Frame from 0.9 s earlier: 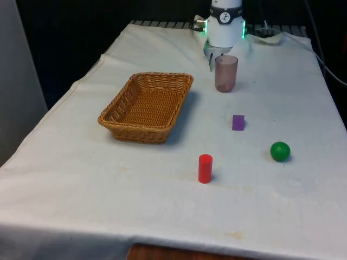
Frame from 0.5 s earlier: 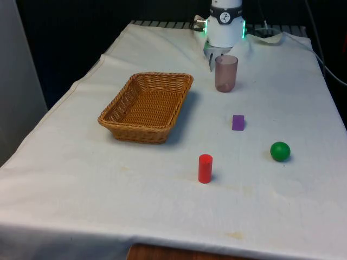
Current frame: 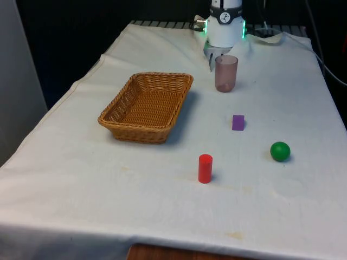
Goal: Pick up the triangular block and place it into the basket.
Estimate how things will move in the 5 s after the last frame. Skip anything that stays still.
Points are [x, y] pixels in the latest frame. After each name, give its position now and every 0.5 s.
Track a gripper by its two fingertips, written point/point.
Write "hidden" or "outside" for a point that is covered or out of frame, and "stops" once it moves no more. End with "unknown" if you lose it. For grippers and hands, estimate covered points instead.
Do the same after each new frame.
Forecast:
black two-finger gripper: [222, 8]/[265, 8] [233, 21]/[274, 22] [229, 44]/[272, 44] [228, 66]/[268, 67] [224, 82]/[263, 85] [224, 90]/[262, 93] [224, 99]/[261, 102] [223, 105]/[259, 108] [221, 110]/[257, 114] [220, 116]/[255, 120] [229, 124]/[243, 125]

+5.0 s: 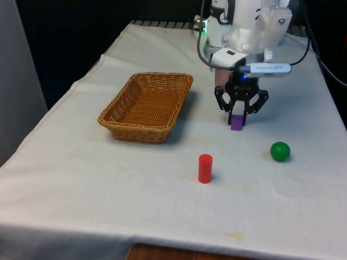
purple triangular block: [237, 122] [238, 111] [235, 99] [221, 89] [205, 81] [186, 82] [166, 88] [153, 99] [144, 106] [139, 109] [136, 109]
black two-finger gripper: [229, 124]/[243, 125] [230, 112]/[244, 113] [228, 100]/[242, 102] [213, 90]/[228, 92] [198, 82]/[213, 84] [179, 83]/[193, 85] [159, 89]/[173, 92] [147, 99]/[160, 102] [137, 100]/[162, 105] [134, 92]/[167, 98] [134, 81]/[168, 86]

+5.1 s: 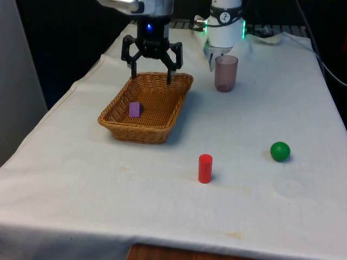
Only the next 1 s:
black two-finger gripper: [134, 79]/[169, 84] [134, 60]/[171, 64] [131, 58]/[169, 63]

